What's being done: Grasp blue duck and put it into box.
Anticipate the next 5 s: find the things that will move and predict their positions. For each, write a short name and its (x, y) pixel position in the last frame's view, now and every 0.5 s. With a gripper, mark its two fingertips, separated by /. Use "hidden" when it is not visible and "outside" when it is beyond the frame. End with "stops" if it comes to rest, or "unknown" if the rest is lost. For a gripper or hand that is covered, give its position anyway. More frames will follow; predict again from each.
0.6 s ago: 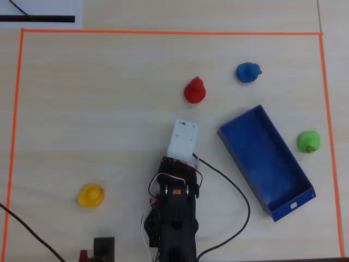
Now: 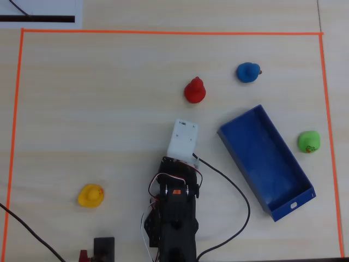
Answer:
blue duck: (249, 73) (249, 73) (249, 73) (249, 73) (249, 73) (249, 73) (249, 73) (249, 73) (248, 72) (252, 67) (281, 80)
gripper: (175, 163)/(175, 163) (173, 163)/(173, 163) (224, 119)/(224, 119) (267, 81)/(251, 61) (289, 63)/(274, 44) (292, 67)/(277, 49) (271, 66)/(254, 51) (266, 70)/(250, 56) (266, 75)/(251, 62) (254, 76)/(250, 74) (294, 61)/(291, 58)

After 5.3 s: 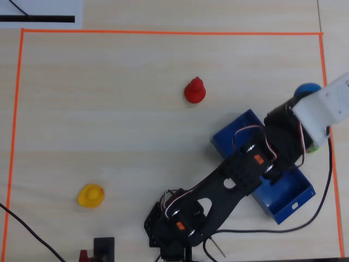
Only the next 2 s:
blue duck: (308, 95) hidden hidden (256, 152) (256, 152)
gripper: (318, 101)/(316, 97) (279, 145)/(276, 142) (266, 152)/(262, 146) (263, 112)/(254, 100) (171, 127)/(171, 127)

